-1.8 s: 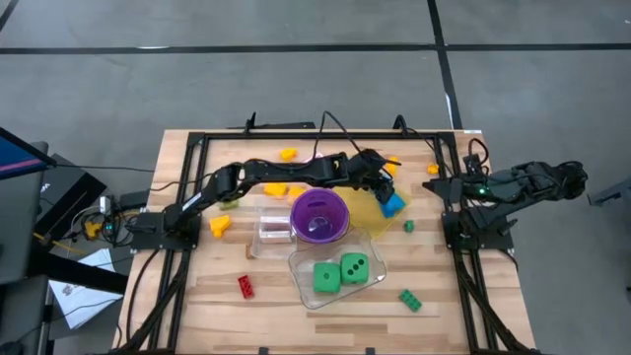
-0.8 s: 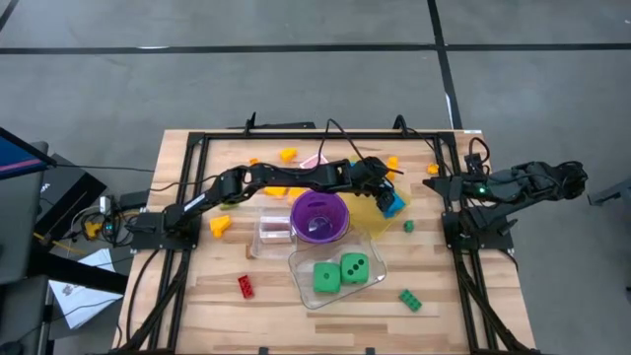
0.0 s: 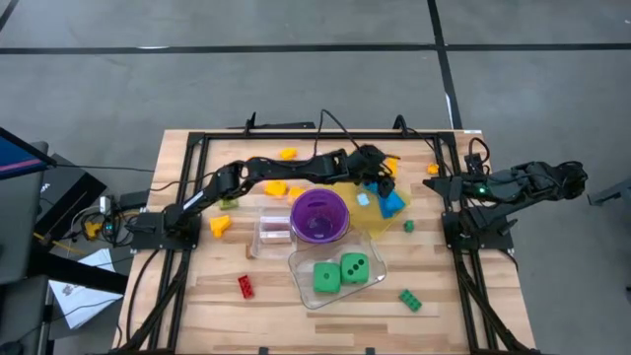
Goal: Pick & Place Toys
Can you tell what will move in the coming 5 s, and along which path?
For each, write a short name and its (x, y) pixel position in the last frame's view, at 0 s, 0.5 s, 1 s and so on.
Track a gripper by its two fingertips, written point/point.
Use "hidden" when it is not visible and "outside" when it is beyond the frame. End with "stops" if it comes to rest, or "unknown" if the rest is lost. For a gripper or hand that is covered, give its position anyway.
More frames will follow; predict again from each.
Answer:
robot's left gripper: (385, 170)/(395, 179) (380, 144)/(388, 158) (311, 116)/(319, 130) (265, 145)/(271, 160) (252, 161)/(257, 176) (234, 181)/(237, 196) (230, 186)/(233, 200) (230, 188)/(233, 202) (226, 193)/(229, 206) (227, 196)/(229, 210) (228, 200)/(229, 207)
robot's right gripper: (423, 182)/(430, 179) (423, 178)/(432, 175) (427, 165)/(436, 165) (434, 151)/(444, 155) (432, 154)/(442, 158) (430, 157)/(441, 160) stops

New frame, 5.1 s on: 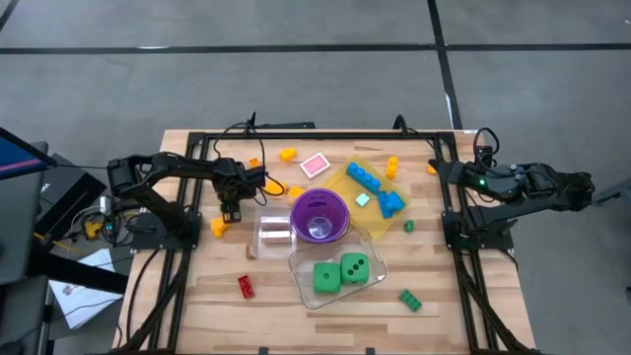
lime green brick: hidden hidden (246, 168) (290, 163) (334, 159) hidden hidden hidden (344, 190) stops
brown wooden cylinder: (250, 251) (250, 251) (250, 251) (250, 251) (250, 251) (249, 251) (247, 251) (241, 251) (235, 251) stops
robot's left gripper: (227, 199)/(229, 206) (231, 192)/(233, 199) (242, 171)/(247, 177) (282, 156)/(286, 162) (338, 152)/(343, 158) (347, 173)/(352, 178) (337, 185)/(343, 190) (336, 180)/(342, 185) (337, 179)/(344, 184) (336, 148)/(343, 155) (311, 102)/(318, 111)

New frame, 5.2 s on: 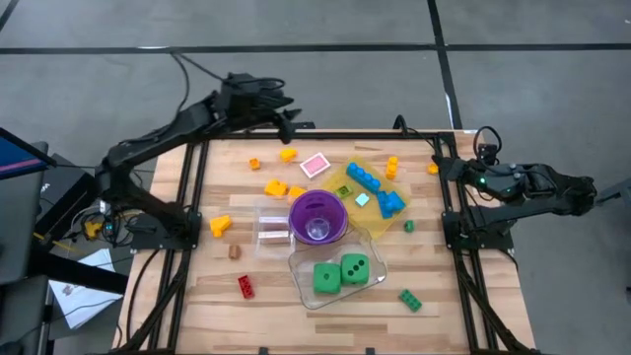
brown wooden cylinder: (235, 251) (237, 251) (236, 251) (236, 251) (236, 251) (236, 251) (236, 251) (236, 251) (238, 251) (244, 249) (261, 234)
robot's left gripper: (295, 101)/(302, 110) (280, 120)/(286, 130) (252, 164)/(259, 187) (235, 212)/(236, 237) (238, 234)/(236, 258) (237, 236)/(236, 259) (236, 238)/(235, 260) (237, 241)/(236, 259) (234, 250)/(234, 262) (238, 252)/(239, 263) (261, 234)/(260, 246)

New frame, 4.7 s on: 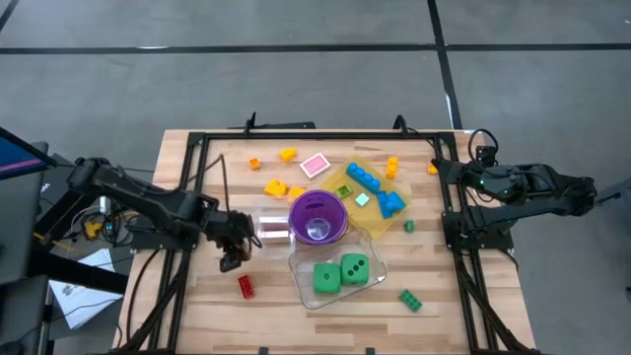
brown wooden cylinder: (246, 248) (275, 221) (323, 181) (348, 167) (346, 177) stops
robot's left gripper: (246, 248)/(246, 259) (277, 213)/(277, 226) (327, 176)/(327, 189) (352, 157)/(352, 170) (348, 171)/(347, 183) (346, 170)/(346, 182) (346, 164)/(346, 178) (344, 151)/(346, 167) (315, 109)/(321, 125) (294, 100)/(302, 114) (294, 102)/(301, 116)

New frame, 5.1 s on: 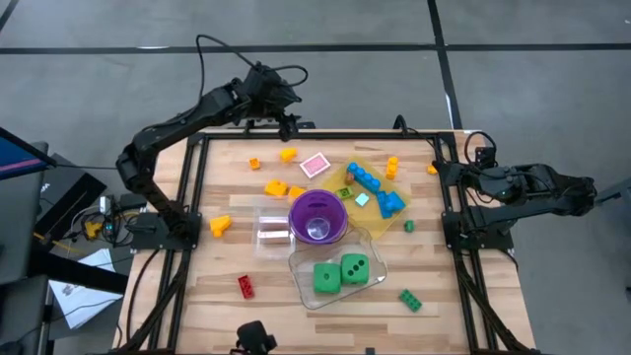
small orange block: (254, 164) (254, 164) (254, 164) (254, 164) (254, 164) (254, 164) (255, 164) (257, 159) (279, 127) (304, 123) (314, 132)
robot's left gripper: (294, 104)/(301, 117) (280, 135)/(286, 146) (247, 161)/(260, 162) (245, 157)/(258, 155) (247, 159)/(260, 158) (247, 161)/(260, 159) (250, 164)/(260, 163) (256, 163)/(263, 163) (281, 122)/(286, 121) (305, 124)/(308, 124) (321, 136)/(322, 136)
robot's right gripper: (433, 162)/(447, 162) (432, 162)/(447, 162) (433, 163)/(447, 163) (433, 163)/(447, 163) (433, 162)/(447, 162) (433, 162)/(447, 162) (433, 162)/(447, 162) (433, 162)/(447, 163) (433, 161)/(448, 162) (422, 151)/(437, 139) (399, 135)/(419, 117)

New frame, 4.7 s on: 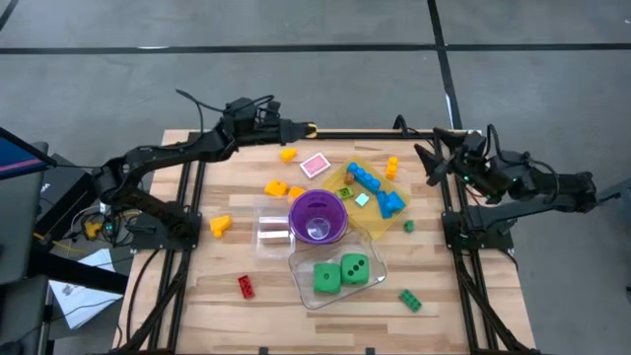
small orange block: (313, 130) (316, 133) (319, 136) (320, 136) (320, 136) (323, 137) (338, 141) (353, 145) hidden hidden hidden
robot's left gripper: (314, 131)/(316, 130) (322, 138)/(322, 137) (322, 137)/(322, 137) (321, 135)/(322, 135) (323, 138)/(323, 137) (323, 137)/(323, 137) (322, 136)/(322, 135) (307, 116)/(306, 116) (295, 109)/(296, 109) stops
robot's right gripper: (414, 145)/(432, 130) (376, 133)/(394, 111) (329, 134)/(340, 107) (318, 149)/(325, 121) (312, 148)/(319, 120) (313, 145)/(318, 128) (315, 142)/(318, 133) (342, 143)/(347, 136) (370, 195)/(375, 190) (369, 216)/(374, 212) (369, 222)/(375, 218)

